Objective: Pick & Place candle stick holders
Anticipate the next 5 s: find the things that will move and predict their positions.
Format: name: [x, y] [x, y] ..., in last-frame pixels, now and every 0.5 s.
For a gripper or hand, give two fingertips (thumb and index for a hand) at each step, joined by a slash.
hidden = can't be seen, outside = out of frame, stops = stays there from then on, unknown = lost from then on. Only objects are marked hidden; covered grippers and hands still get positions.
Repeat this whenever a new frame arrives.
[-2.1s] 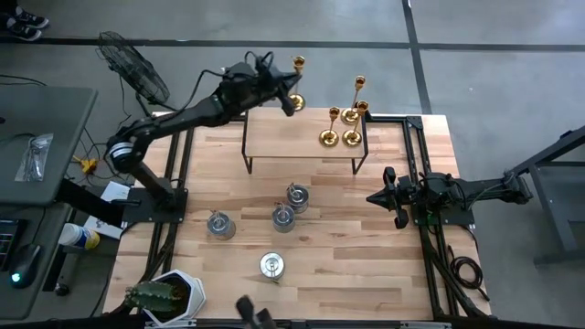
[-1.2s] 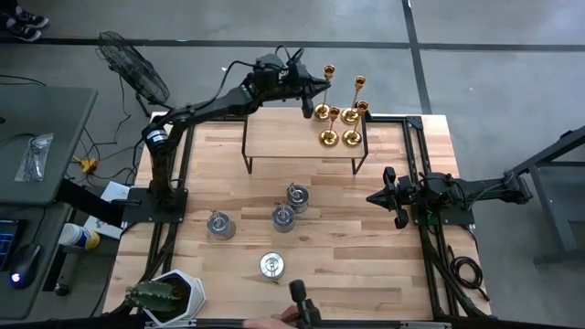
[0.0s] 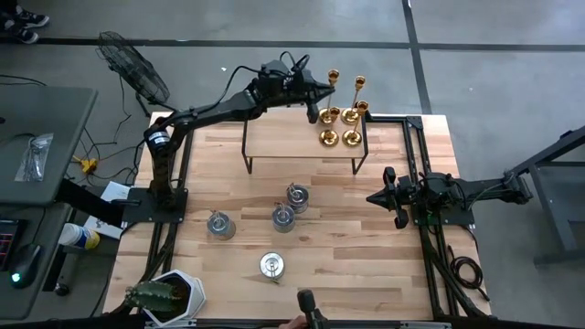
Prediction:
robot's left gripper: [334, 87]/[334, 88] [335, 89]/[335, 90] [335, 89]/[336, 90] [335, 89]/[335, 90] [335, 89]/[335, 90] [335, 88]/[337, 93] [333, 86]/[338, 95] [328, 83]/[333, 94] [305, 89]/[311, 101] [277, 99]/[284, 111] [258, 114]/[266, 123]

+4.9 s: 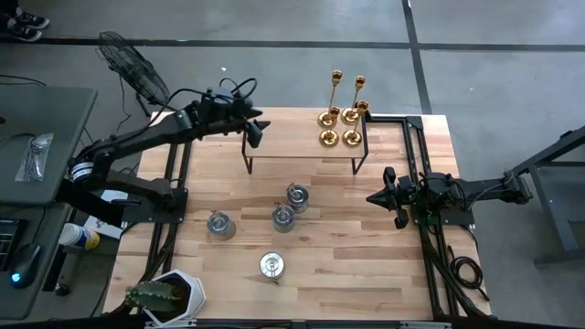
robot's left gripper: [262, 111]/[269, 120] [243, 128]/[251, 136] [217, 162]/[226, 170] [220, 186]/[222, 199] [227, 199]/[224, 212] [230, 206]/[226, 219] [231, 209]/[227, 219] [230, 211]/[228, 216] stops

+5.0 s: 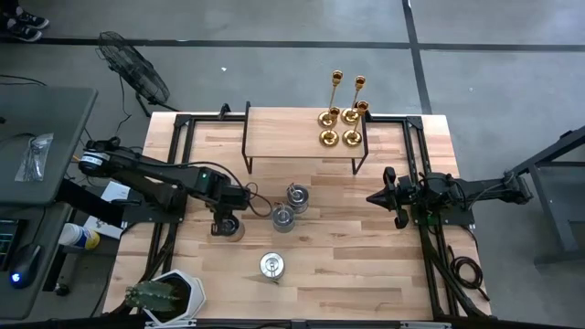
glass jar with metal lid: [231, 228] [232, 227] [236, 225] [243, 219] [256, 197] [268, 163] [269, 133] [266, 117] [263, 114] stops
human hand: outside outside outside outside outside outside outside [226, 325]/[230, 314] [225, 320]/[225, 303] [223, 318]/[223, 298] [223, 317]/[222, 298]
robot's left gripper: [229, 214]/[229, 214] [229, 212]/[229, 212] [232, 212]/[232, 212] [237, 209]/[237, 209] [246, 181]/[246, 181] [262, 147]/[262, 147] [259, 118]/[259, 118] [258, 100]/[258, 100] stops

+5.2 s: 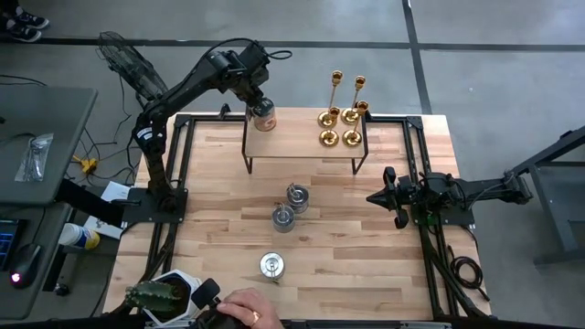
human hand: [222, 317]/[221, 298] [215, 322]/[217, 302] [207, 327]/[212, 323] outside outside outside outside outside outside outside outside
robot's left gripper: [255, 96]/[257, 98] [249, 89]/[255, 95] [242, 92]/[249, 98] [237, 104]/[243, 112] [258, 133]/[259, 142] [277, 162]/[275, 170] [275, 175]/[281, 180] [284, 190]/[291, 193] stops

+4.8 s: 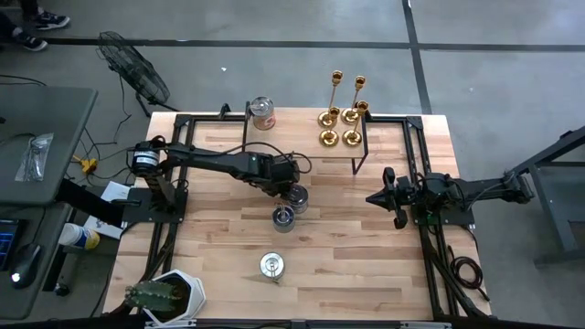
glass jar with metal lid: [297, 198] [296, 199] [295, 202] [295, 203] [295, 202] [295, 201] [295, 200] [296, 197] [294, 196] [290, 195] [287, 192]

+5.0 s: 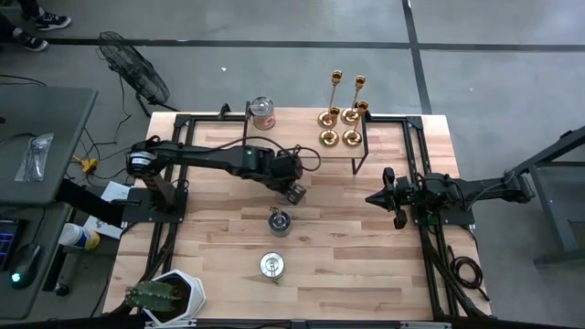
robot's left gripper: [291, 183]/[291, 183] [299, 182]/[299, 183] [284, 183]/[285, 185] [281, 178]/[289, 192] [279, 177]/[292, 194] [275, 180]/[288, 196] [273, 174]/[290, 189] [274, 176]/[293, 189] [275, 177]/[293, 191] stops

